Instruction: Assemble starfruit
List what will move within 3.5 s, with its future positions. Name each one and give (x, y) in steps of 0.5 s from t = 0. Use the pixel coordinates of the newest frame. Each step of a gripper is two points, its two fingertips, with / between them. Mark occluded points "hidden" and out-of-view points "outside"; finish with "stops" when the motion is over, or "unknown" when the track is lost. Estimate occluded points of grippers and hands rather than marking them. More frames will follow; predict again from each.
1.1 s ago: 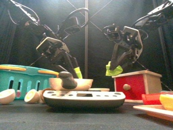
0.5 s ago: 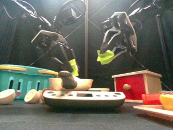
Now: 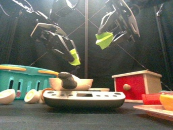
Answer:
green starfruit half with blunt end: (75, 57) (75, 51) (79, 47) (81, 44) (83, 44) (84, 43) (84, 44) (83, 46)
green starfruit half with tapered end: (104, 40) (109, 30) (107, 30) (103, 33) (98, 35) (94, 37) (93, 39) (92, 40)
left gripper: (72, 60)/(79, 58) (72, 54)/(80, 52) (76, 49)/(83, 47) (78, 47)/(85, 44) (80, 46)/(86, 43) (81, 46)/(87, 42) (81, 47)/(87, 43) (81, 48)/(86, 44)
right gripper: (99, 33)/(108, 44) (103, 23)/(112, 36) (101, 23)/(109, 37) (98, 25)/(105, 40) (92, 28)/(99, 42) (88, 30)/(95, 44) (88, 31)/(95, 45) (87, 32)/(94, 47)

